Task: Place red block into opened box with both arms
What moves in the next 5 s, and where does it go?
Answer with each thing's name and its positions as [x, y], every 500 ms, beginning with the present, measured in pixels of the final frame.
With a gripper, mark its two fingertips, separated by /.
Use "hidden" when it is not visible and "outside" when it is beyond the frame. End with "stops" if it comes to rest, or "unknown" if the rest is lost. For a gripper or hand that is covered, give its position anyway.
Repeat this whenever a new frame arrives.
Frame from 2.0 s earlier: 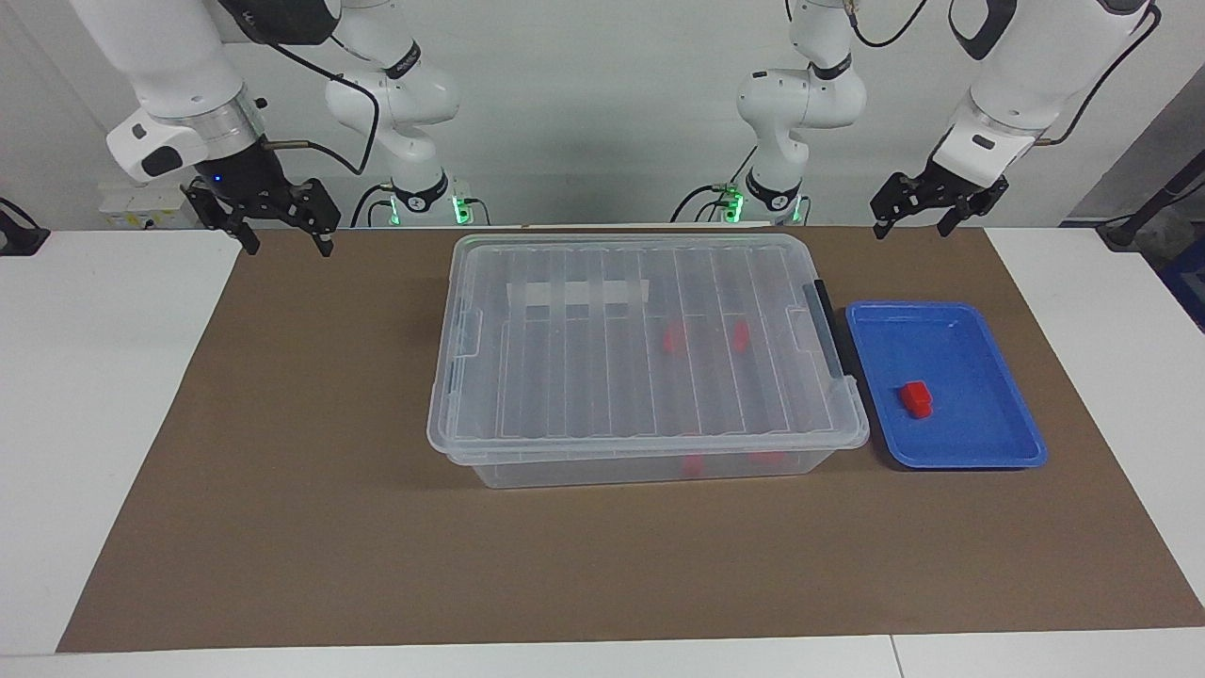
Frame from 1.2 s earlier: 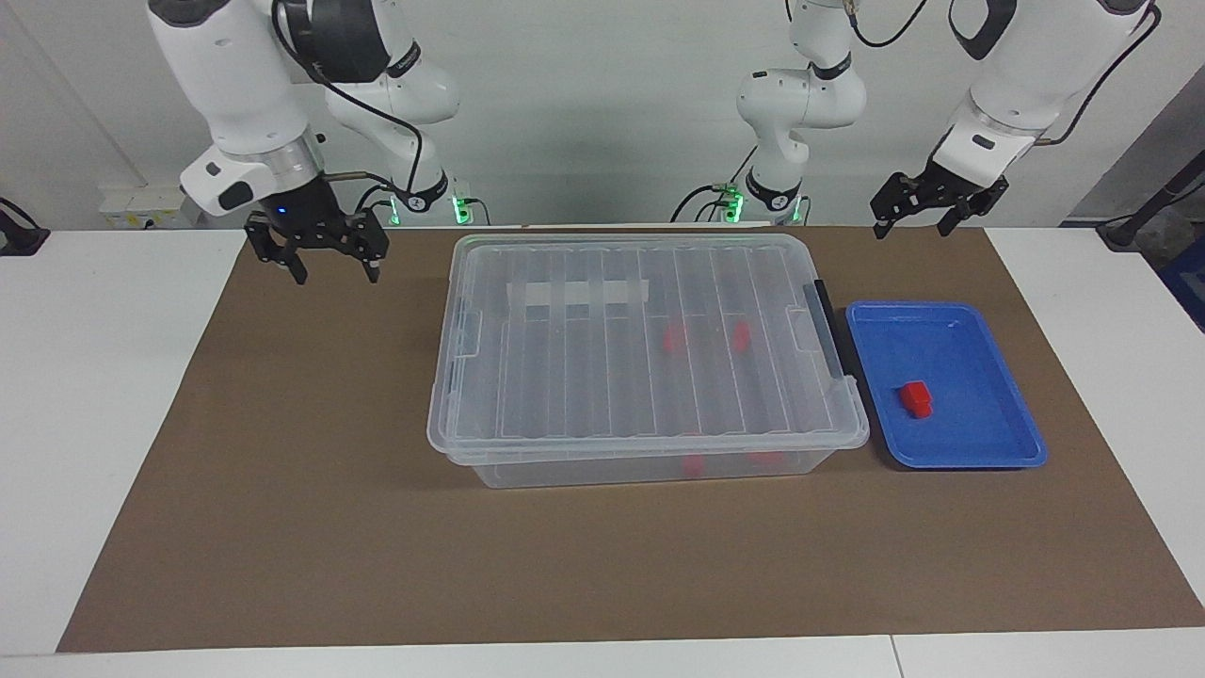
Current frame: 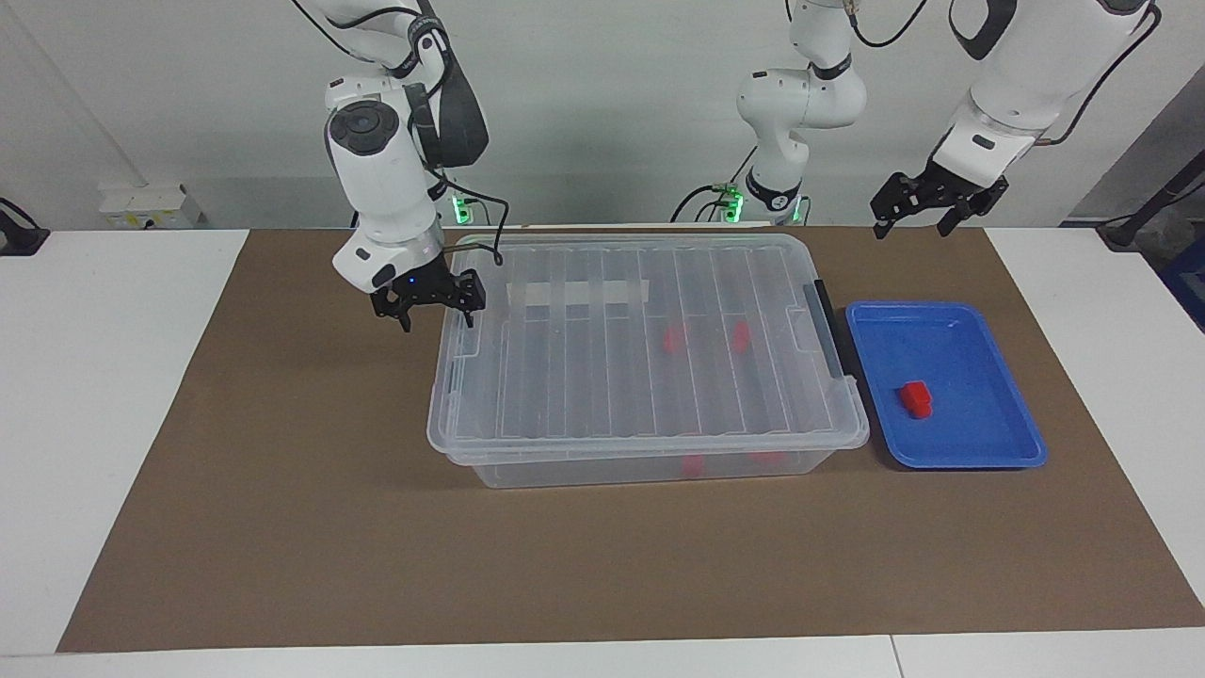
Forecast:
clear plastic box lid: [635, 343] [635, 343] [634, 343] [627, 343] [603, 343] [594, 343] [568, 345] [549, 345] [533, 345] [523, 346] [510, 347]
robot's left gripper: [883, 234]/[942, 230] [883, 234]/[942, 230] [883, 234]/[942, 230] [883, 234]/[942, 230] [883, 234]/[942, 230] [883, 234]/[942, 230] [883, 234]/[942, 230] [909, 232]/[968, 229] [952, 250]/[1013, 247] [955, 288]/[1013, 282] [946, 353]/[997, 344]
robot's right gripper: [409, 328]/[467, 324] [405, 329]/[462, 326] [397, 331]/[454, 328] [388, 333]/[445, 330] [361, 337]/[420, 334] [341, 338]/[401, 337] [316, 339]/[376, 338] [296, 338]/[356, 339] [287, 337]/[347, 338] [279, 336]/[338, 338] [267, 335]/[327, 337]

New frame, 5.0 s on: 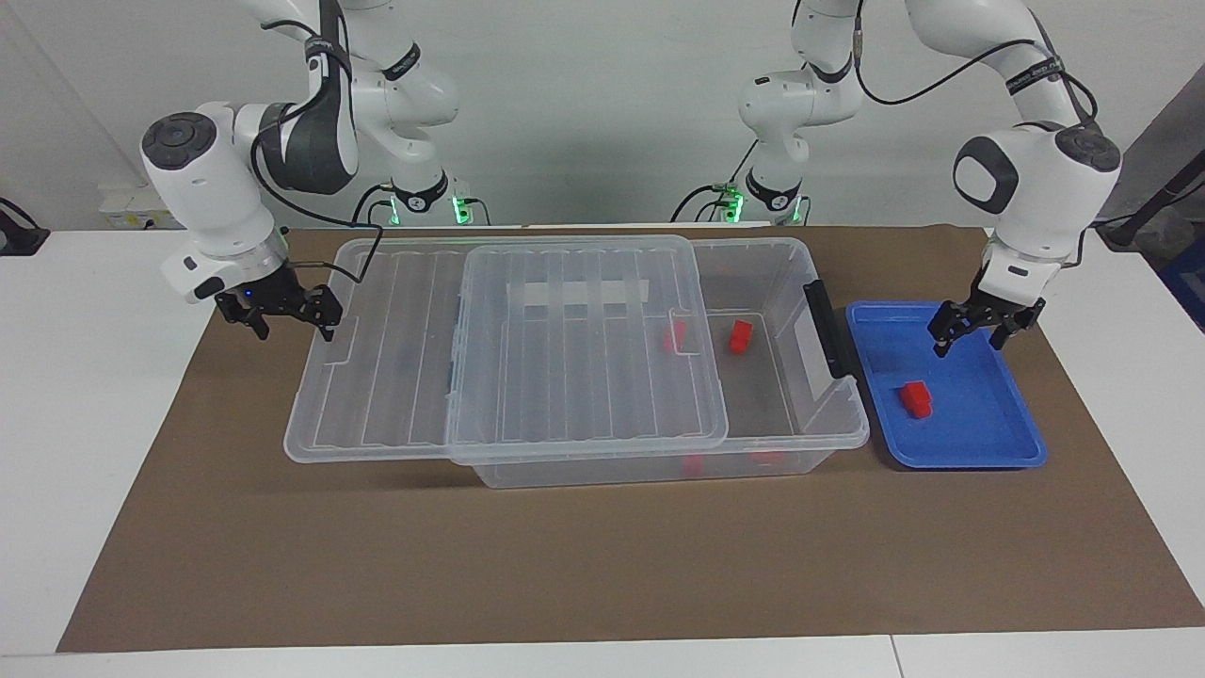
clear plastic box lid: [510, 347] [506, 347] [495, 347] [490, 347] [480, 347] stops
red block: [915, 399] [915, 399] [915, 399] [915, 399] [915, 399] [922, 401] [930, 383] [934, 338] [861, 318] [780, 324] [754, 339]
robot's left gripper: [947, 351]/[999, 342] [929, 382]/[976, 371] [896, 412]/[943, 404] [904, 408]/[953, 403] [900, 404]/[948, 399] [912, 405]/[931, 404] [915, 392]/[934, 391] [925, 333]/[945, 331] [848, 320]/[867, 316] [762, 323]/[780, 318] [739, 347]/[756, 342]
robot's right gripper: [267, 335]/[327, 337] [261, 334]/[321, 336] [253, 333]/[314, 336] [249, 332]/[310, 335] [236, 331]/[298, 333] [235, 330]/[296, 333] [230, 323]/[293, 325] [214, 285]/[282, 288] [221, 261]/[287, 266] [229, 252]/[294, 257] [239, 254]/[305, 257]

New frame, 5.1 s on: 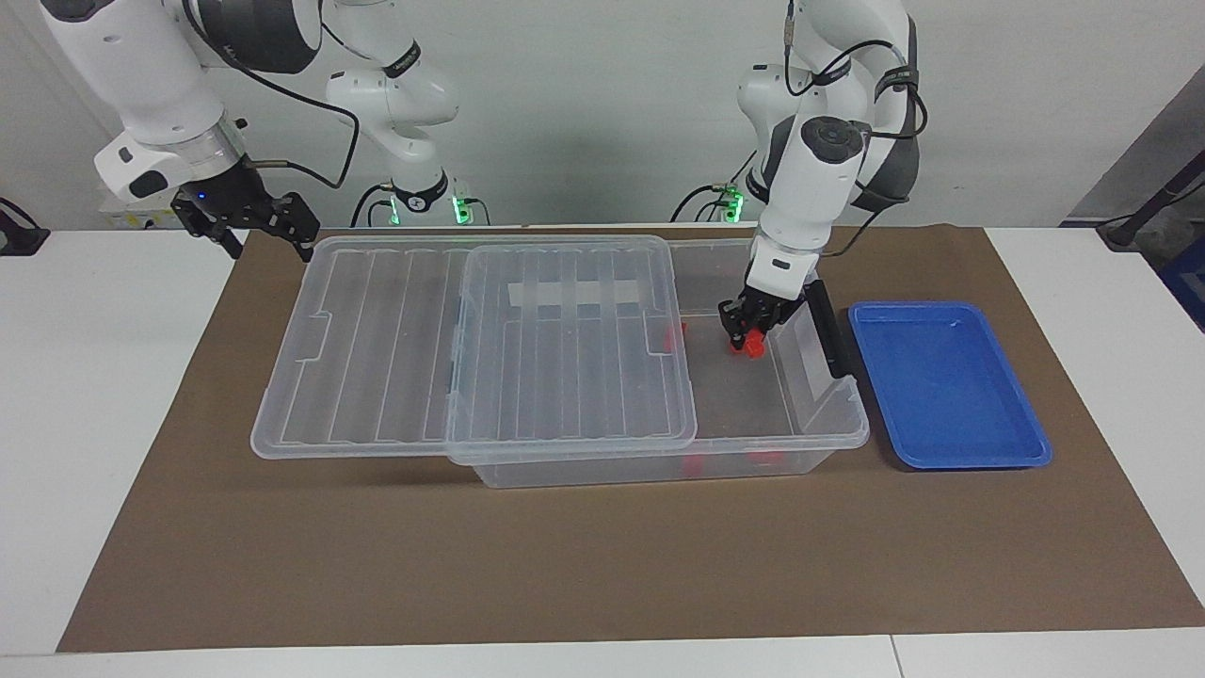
red block: [753, 343] [751, 355] [748, 370] [745, 379] [743, 387] stops
robot's left gripper: [739, 349]/[756, 344] [737, 362]/[755, 358] [735, 379]/[752, 375] [733, 387]/[750, 382] [730, 398]/[746, 393] [730, 399]/[746, 395] [719, 399]/[762, 388] [719, 395]/[763, 384] [724, 370]/[771, 358] [737, 332]/[787, 320] [813, 272]/[869, 263]

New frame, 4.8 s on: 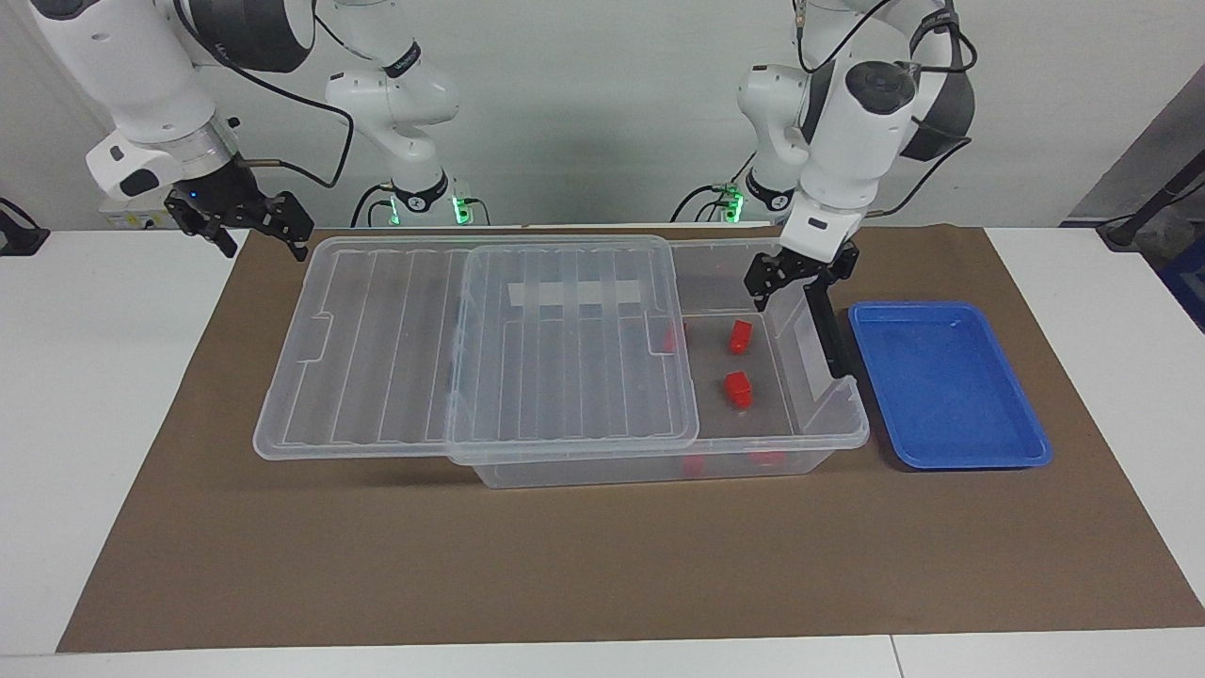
robot's left gripper: [782, 294]/[836, 284] [874, 252]/[931, 245] [945, 241]/[1003, 239] [952, 238]/[1012, 239] [921, 254]/[983, 257] [916, 231]/[979, 237] [941, 227]/[1003, 235] [944, 223]/[1007, 236] [952, 218]/[1017, 232] stops
robot's right gripper: [234, 252]/[300, 256] [235, 252]/[300, 256] [235, 253]/[300, 256] [235, 253]/[300, 256] [235, 253]/[300, 256] [235, 253]/[300, 256] [235, 253]/[301, 256] [232, 256]/[299, 257] [216, 311]/[245, 310] [230, 363]/[231, 363] [269, 371]/[270, 371]

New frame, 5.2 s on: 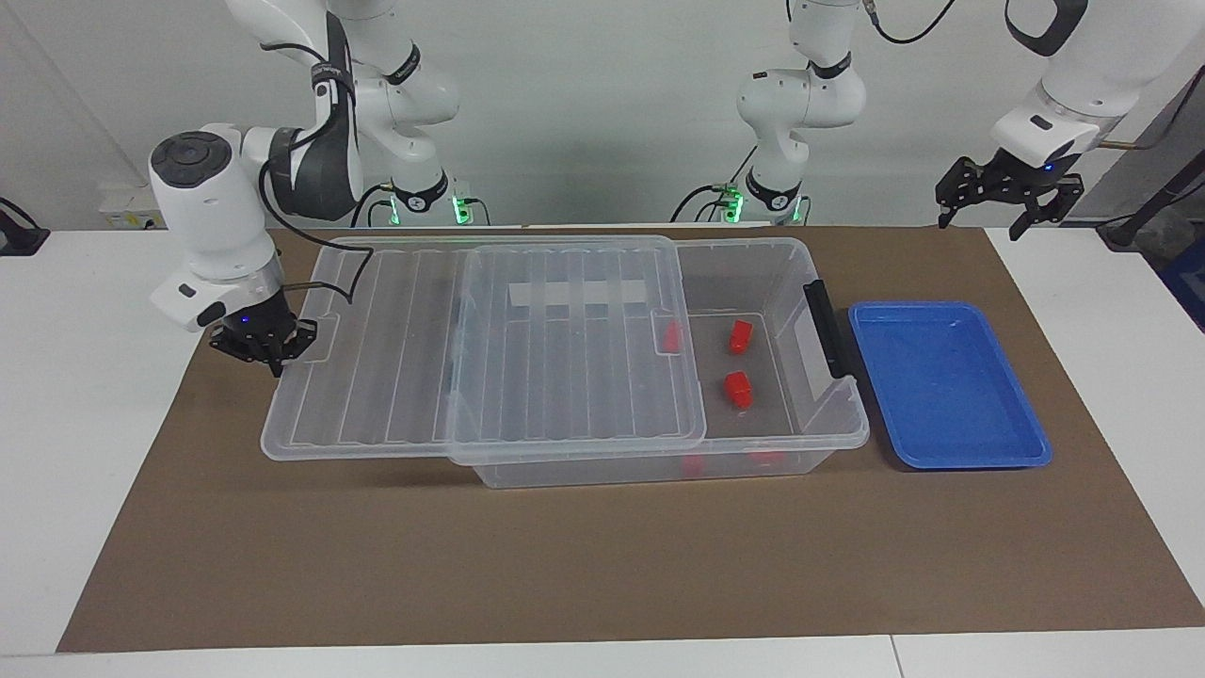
clear plastic box lid: [489, 347] [537, 344] [579, 343] [600, 343] [615, 343] [618, 343] [625, 343] stops
robot's left gripper: [944, 224]/[1011, 233] [942, 225]/[1008, 234] [945, 225]/[1010, 233] [947, 228]/[1014, 237] [948, 230]/[1015, 237] [946, 230]/[1014, 238] [916, 234]/[983, 241] stops
robot's right gripper: [286, 373]/[287, 373] [327, 373]/[328, 373] [373, 371]/[373, 370] [397, 368]/[397, 368] [415, 365]/[415, 365] [417, 364]/[418, 364] [430, 362]/[430, 362] [403, 362]/[404, 362] [334, 314]/[334, 314] [291, 263]/[336, 264] [270, 227]/[338, 228]

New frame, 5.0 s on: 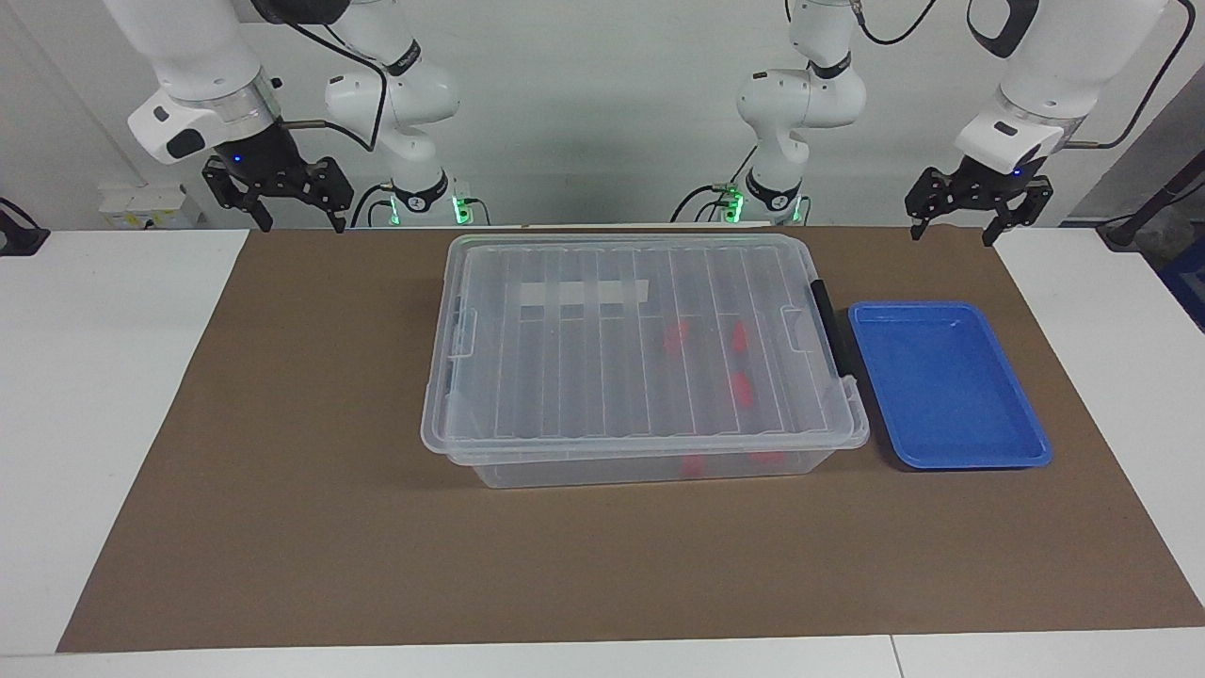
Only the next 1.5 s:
robot's right gripper: [270, 227]/[338, 228] [245, 238]/[314, 243] stops

